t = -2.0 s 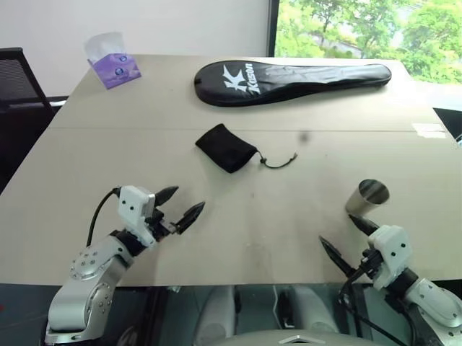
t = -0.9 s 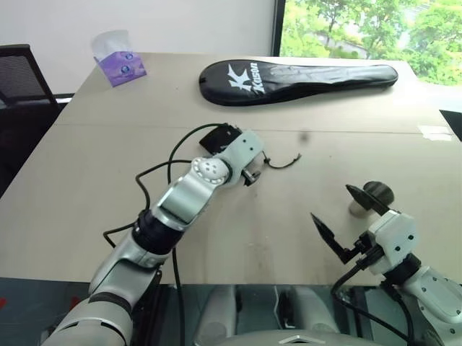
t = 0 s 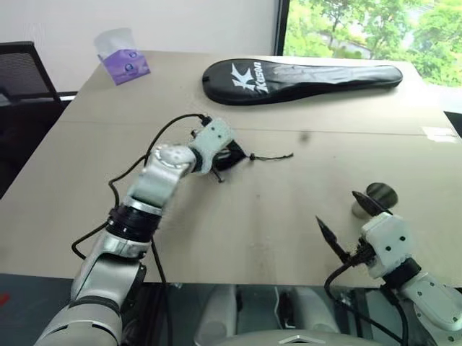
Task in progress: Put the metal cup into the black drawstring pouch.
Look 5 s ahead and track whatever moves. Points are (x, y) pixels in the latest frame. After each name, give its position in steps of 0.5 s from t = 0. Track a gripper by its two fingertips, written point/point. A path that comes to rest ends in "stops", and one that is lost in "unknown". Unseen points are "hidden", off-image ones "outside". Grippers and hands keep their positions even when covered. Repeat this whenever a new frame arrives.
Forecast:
black drawstring pouch: (219, 150) (240, 164) (251, 165) (256, 165) (264, 165) (261, 161) (258, 154) (246, 146) (238, 135) (246, 139) (250, 151)
metal cup: (367, 198) (367, 198) (367, 198) (364, 200) (292, 170) (285, 177) (276, 185) hidden hidden hidden hidden
left gripper: (222, 146)/(231, 154) (252, 161)/(257, 165) (256, 158)/(261, 161) (262, 159)/(266, 162) (276, 161)/(280, 165) (273, 160)/(277, 164) (271, 154)/(275, 158) (263, 149)/(266, 153) (257, 139)/(260, 143) (266, 135)/(269, 139) (269, 136)/(272, 139)
right gripper: (315, 216)/(352, 191) (344, 190)/(383, 167) (370, 187)/(375, 183) (371, 197)/(374, 192) (302, 172)/(308, 165) (291, 176)/(297, 167) (272, 175)/(278, 167) (252, 160)/(258, 153) (238, 143)/(243, 138) (244, 144)/(249, 136) (252, 153)/(256, 141)

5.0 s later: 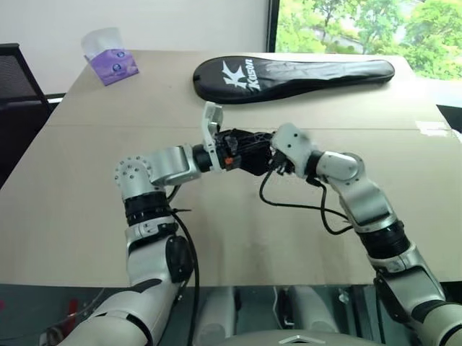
black drawstring pouch: (250, 151) (257, 159) (241, 167) (238, 179) (237, 178) (254, 161) (277, 134) (252, 125) (291, 152) (282, 157) (263, 155)
metal cup: hidden hidden (243, 172) (238, 185) (235, 188) hidden hidden hidden hidden hidden hidden
left gripper: (269, 136)/(272, 139) (252, 136)/(255, 140) (238, 148)/(241, 152) (235, 164)/(237, 168) (235, 164)/(238, 168) (256, 146)/(259, 150) (277, 118)/(291, 137) (271, 89)/(281, 105) (291, 86)/(303, 109) (304, 84)/(313, 106) (282, 109)/(287, 119)
right gripper: (252, 153)/(256, 141) (270, 171)/(289, 142) (280, 186)/(299, 165) (260, 183)/(269, 162) (279, 156)/(282, 151) (308, 105)/(312, 97) (298, 61)/(301, 53) (301, 21)/(307, 11) (292, 29)/(297, 20) (287, 39)/(293, 31) (348, 33)/(352, 26)

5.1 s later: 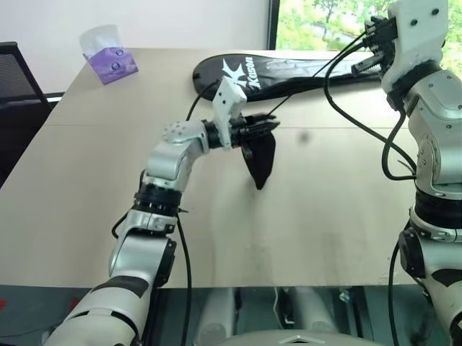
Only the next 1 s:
black drawstring pouch: (258, 154) (272, 147) (284, 154)
left gripper: (276, 116)/(280, 123) (271, 97)/(282, 112) (225, 116)/(242, 130)
right gripper: (364, 31)/(367, 24) (371, 112)/(395, 103) (364, 181)/(399, 166)

